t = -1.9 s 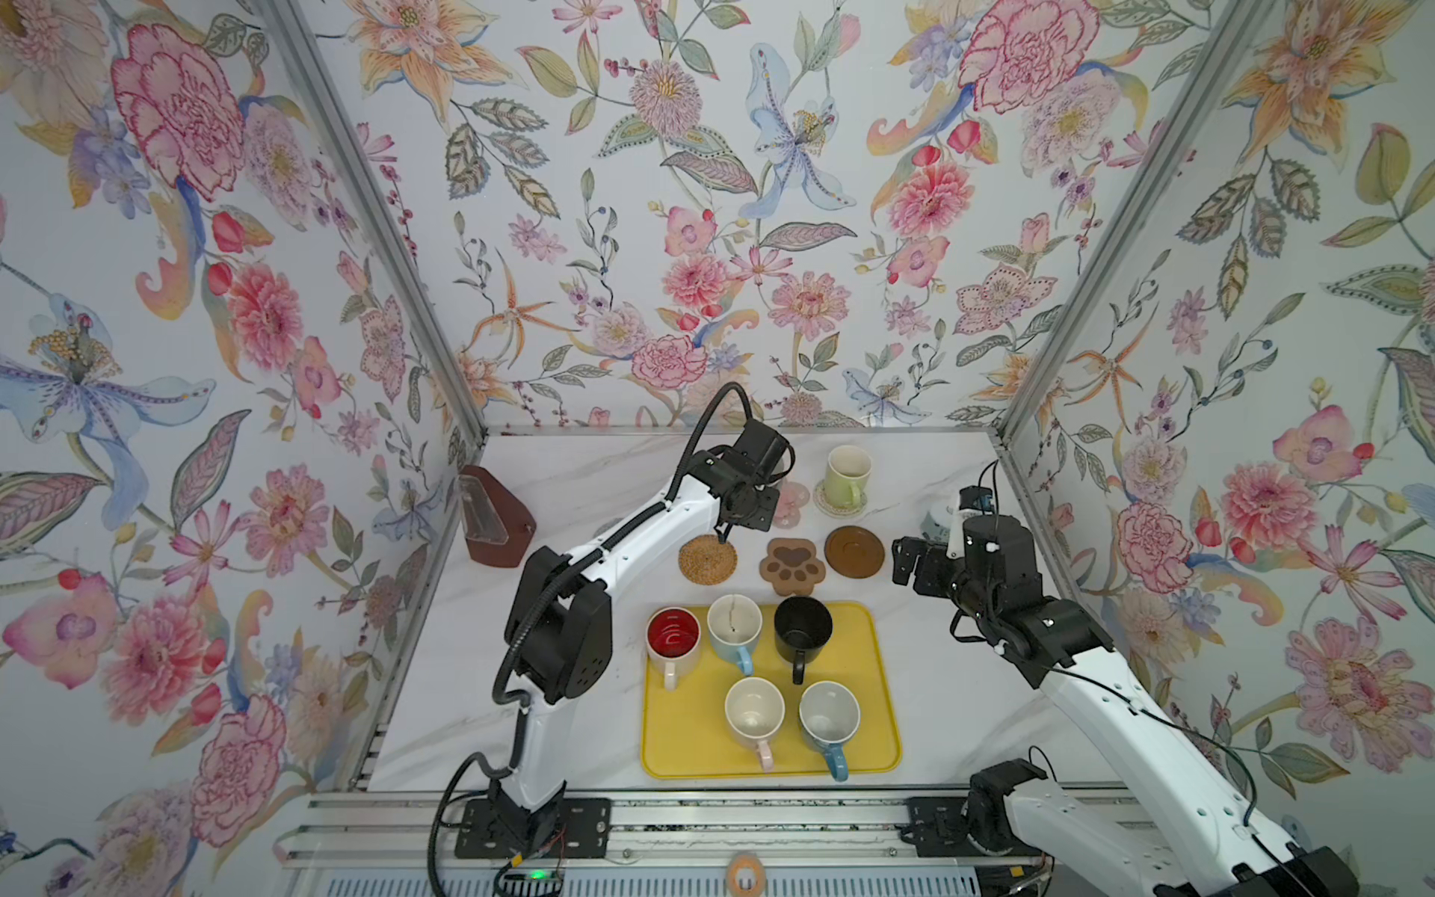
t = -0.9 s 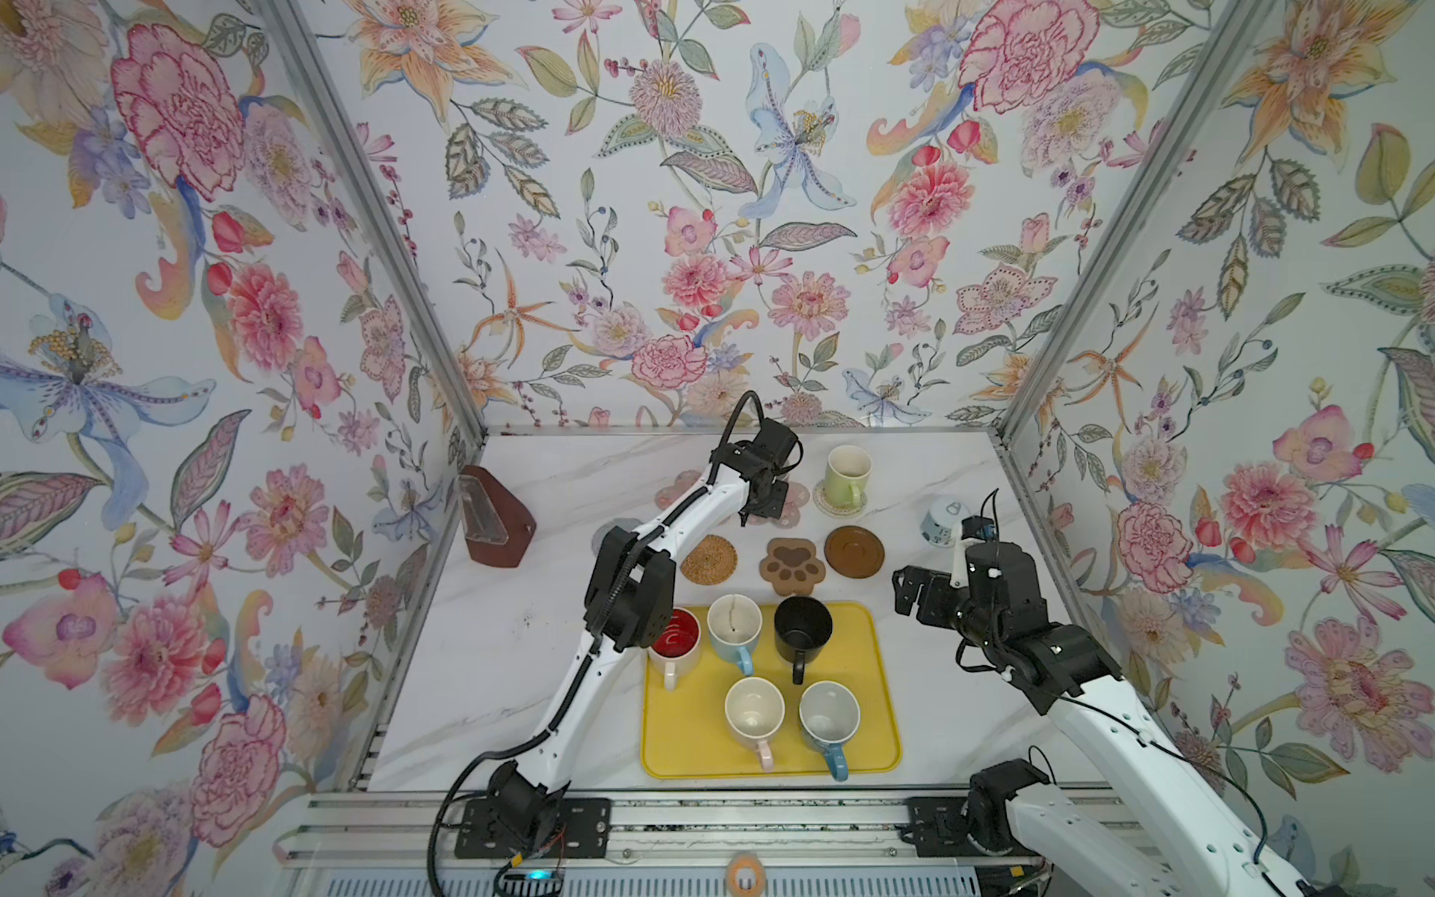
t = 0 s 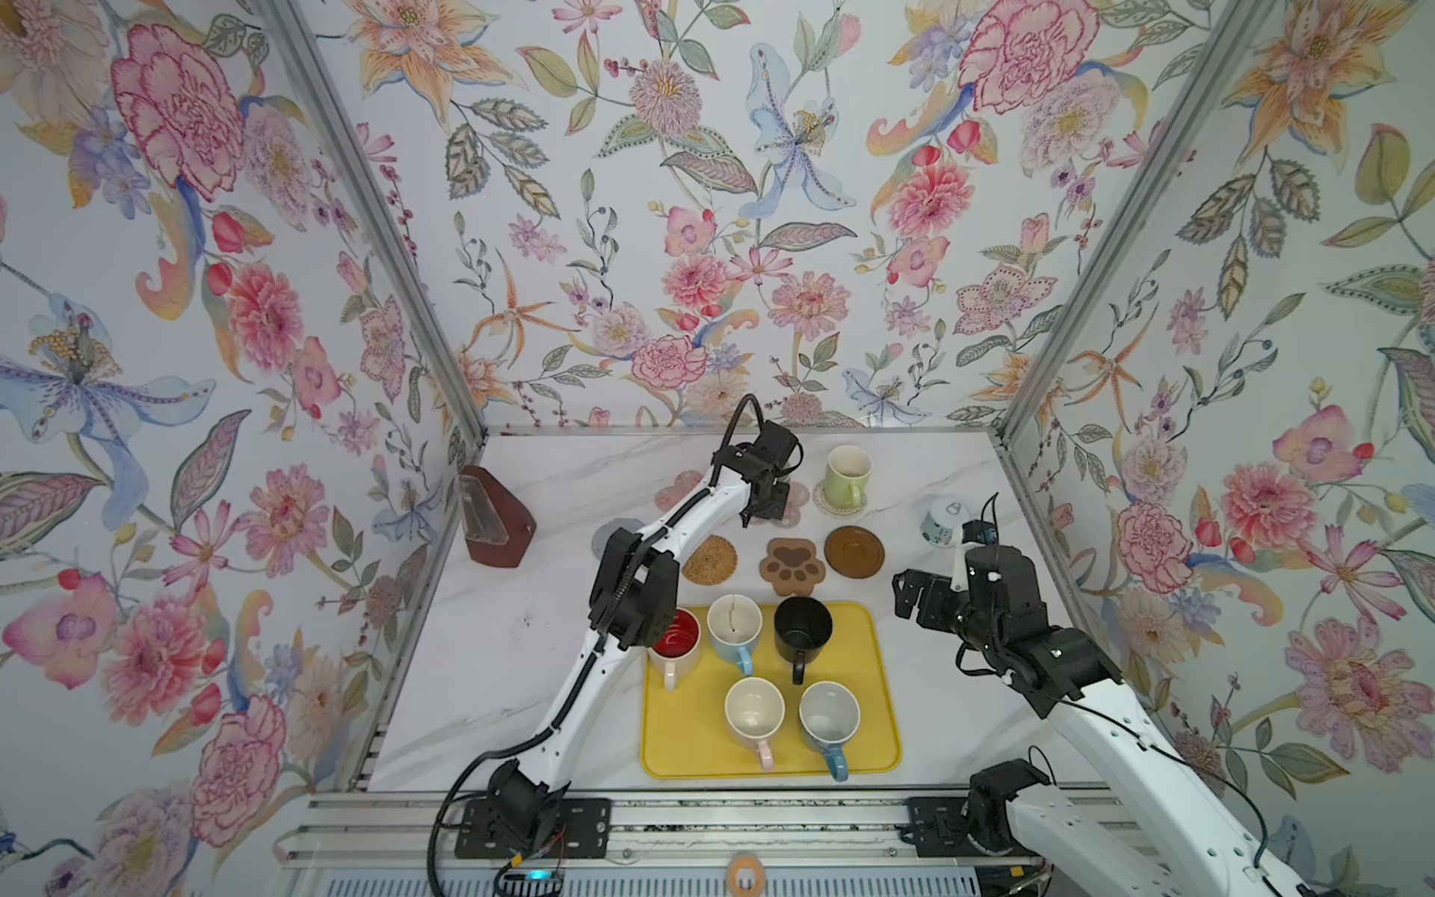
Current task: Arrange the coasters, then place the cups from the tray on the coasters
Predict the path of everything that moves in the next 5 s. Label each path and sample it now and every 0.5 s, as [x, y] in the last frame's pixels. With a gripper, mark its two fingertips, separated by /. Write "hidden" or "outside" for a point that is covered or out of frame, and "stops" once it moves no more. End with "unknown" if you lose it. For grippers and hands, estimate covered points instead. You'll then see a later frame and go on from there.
white mug with red interior: [673, 641] [673, 641] [673, 641] [673, 641] [673, 641] [673, 641] [673, 641] [673, 641] [673, 641] [664, 619] [669, 557]
left gripper: [760, 505]/[774, 507] [756, 498]/[792, 505] [684, 449]/[715, 442] [671, 525]/[702, 523] [658, 602]/[690, 604] [650, 664]/[682, 668] [656, 670]/[685, 674] [664, 675]/[679, 677] [664, 675]/[678, 677] [655, 653]/[669, 655] [660, 588]/[673, 591]
right gripper: [895, 576]/[897, 614] [895, 576]/[897, 614] [892, 570]/[895, 608] [886, 566]/[887, 603] [880, 562]/[879, 598] [874, 558]/[872, 594] stops

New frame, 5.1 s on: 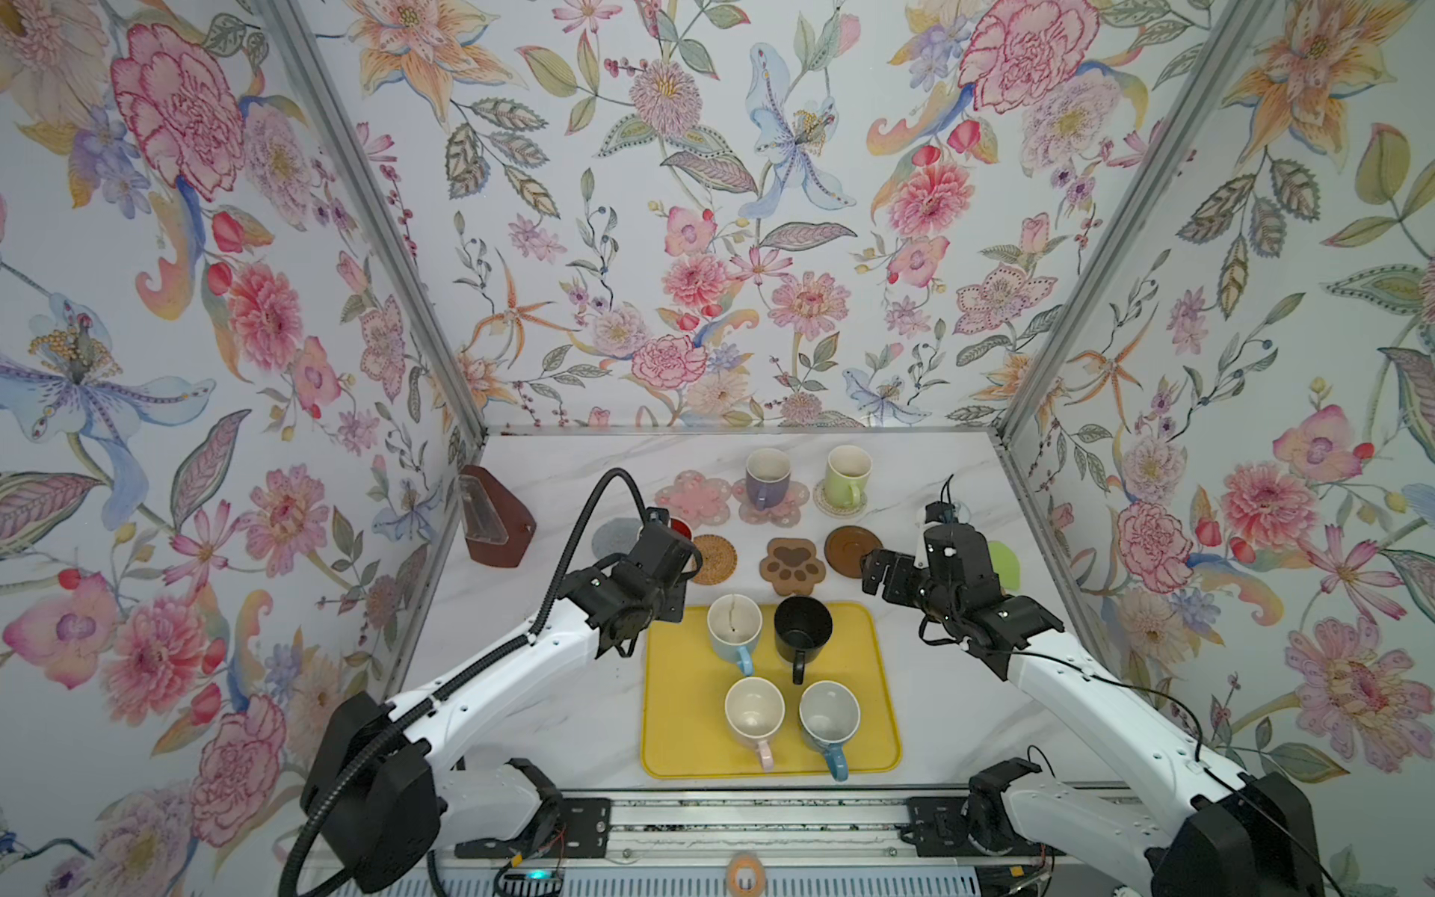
white mug with red interior: [670, 543] [711, 478] [706, 466] [706, 471] [703, 472] [701, 476] [695, 480] [695, 480] hidden [695, 480] [695, 480]
left gripper: [661, 574]/[675, 576] [702, 507]/[715, 509] [697, 496]/[711, 498] [697, 498]/[711, 500] [695, 499]/[708, 501] [693, 501]/[707, 504] [690, 505]/[704, 507] [689, 503]/[709, 505] [681, 504]/[713, 504] [639, 550]/[664, 540] [626, 569]/[653, 558]
right gripper: [865, 554]/[863, 592] [879, 561]/[877, 599] [883, 567]/[881, 605] [888, 565]/[888, 603] [893, 570]/[893, 606] [894, 570]/[894, 607] [895, 570]/[895, 608] [895, 570]/[897, 608] [893, 570]/[895, 607] [885, 573]/[884, 610] [870, 601]/[875, 640]

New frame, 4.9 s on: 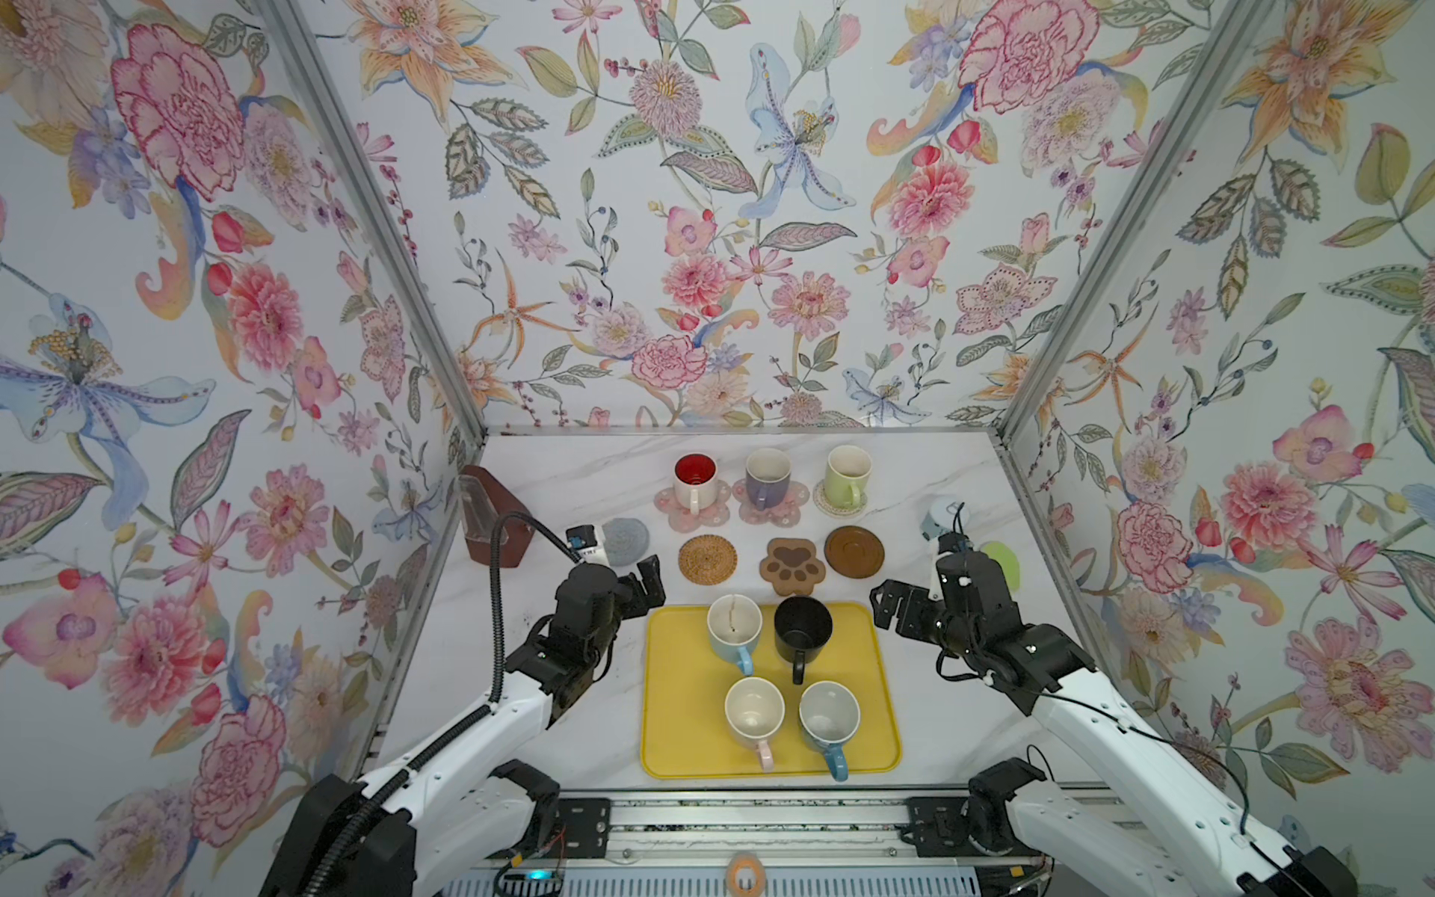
blue mug with gray interior: [830, 720] [830, 720] [830, 720] [830, 720] [830, 720] [830, 720] [858, 694] [894, 649] [898, 566] [870, 527] [865, 523]
left gripper: [628, 570]/[655, 558] [622, 569]/[648, 557] [616, 573]/[641, 560] [614, 574]/[639, 561] [614, 574]/[639, 561] [614, 574]/[639, 561] [613, 574]/[638, 561] [610, 575]/[634, 562] [601, 584]/[628, 568] [594, 594]/[619, 579] [594, 597]/[619, 581]
right gripper: [874, 588]/[877, 626] [853, 650]/[863, 691] [830, 702]/[843, 744] [819, 734]/[832, 769] [821, 747]/[833, 770] [830, 756]/[841, 762] [859, 730]/[871, 737] [894, 684]/[905, 691] [892, 594]/[902, 601] [863, 552]/[872, 558] [859, 547]/[868, 554]

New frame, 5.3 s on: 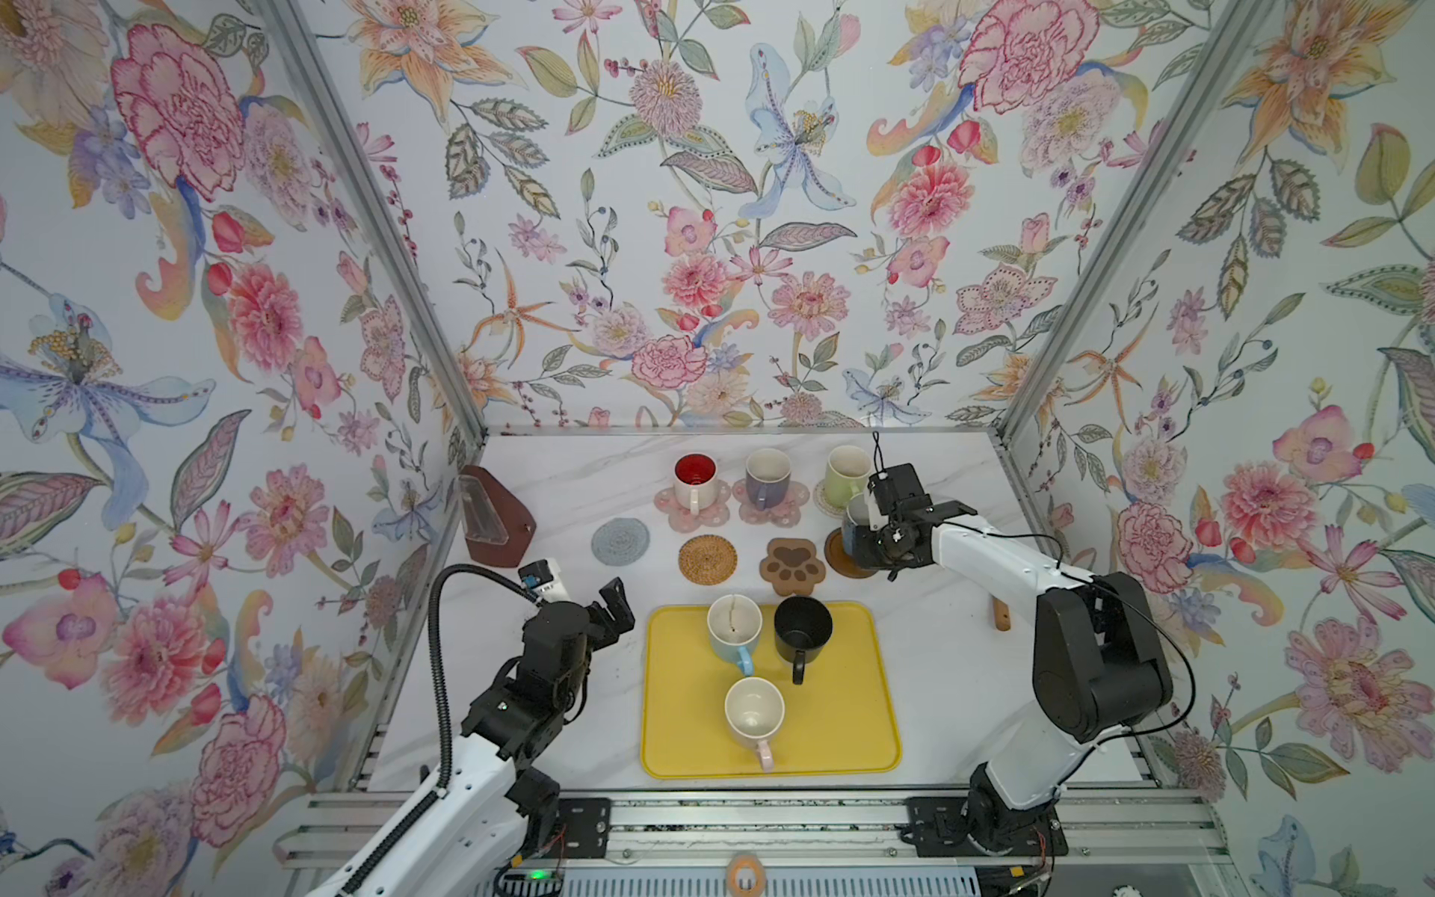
left gripper: [594, 597]/[619, 581] [594, 597]/[619, 581] [594, 597]/[619, 581] [594, 597]/[619, 581] [594, 597]/[619, 581] [595, 599]/[620, 584] [615, 593]/[641, 581] [672, 621]/[698, 620] [726, 700]/[749, 709] [749, 758]/[780, 762] [751, 756]/[787, 756]
right gripper: [859, 547]/[868, 554] [859, 547]/[868, 554] [857, 549]/[865, 556] [857, 549]/[864, 559] [860, 548]/[865, 565] [880, 551]/[877, 589] [887, 565]/[883, 604] stops

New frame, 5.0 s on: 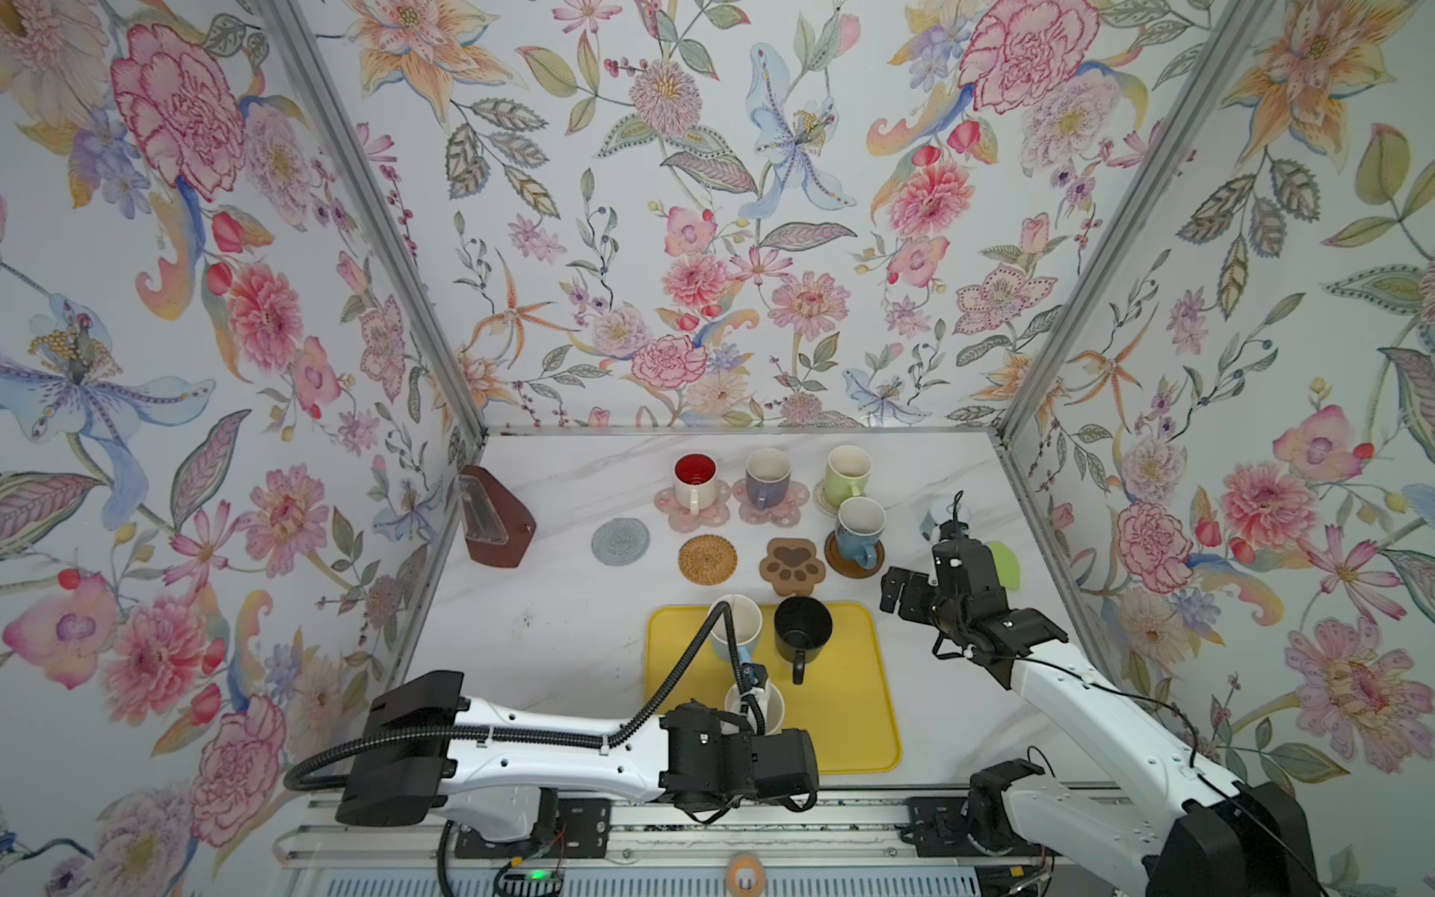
pink mug with cream interior: [756, 715] [756, 715] [753, 715] [750, 715] [752, 706] [755, 664] [755, 590] [769, 528] [777, 513] [783, 519] [786, 524]
left gripper: [751, 756]/[787, 756] [756, 753]/[778, 753] [756, 751]/[769, 751] [754, 751]/[768, 751] [755, 743]/[769, 743] [757, 702]/[770, 703] [757, 625]/[770, 628] [765, 559]/[779, 563] [769, 545]/[782, 549] stops

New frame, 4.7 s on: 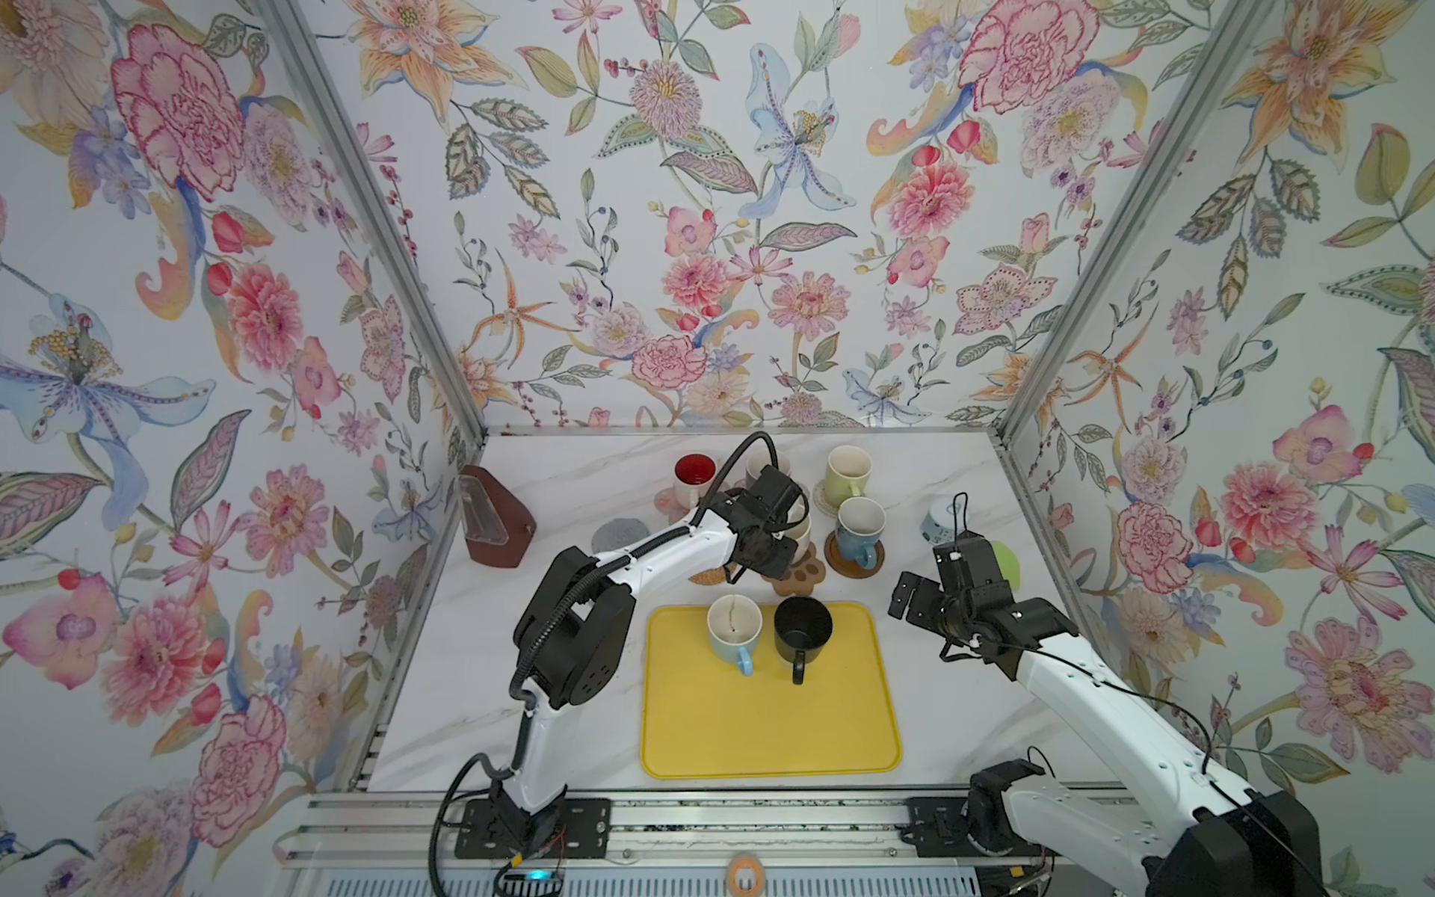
left gripper: [776, 552]/[789, 556] [777, 553]/[790, 558] [778, 555]/[791, 560] [778, 557]/[792, 561] [778, 558]/[792, 562] [778, 558]/[794, 563] [774, 552]/[800, 561] [777, 543]/[806, 552] [782, 533]/[813, 542] [752, 504]/[779, 509] [662, 532]/[689, 529]

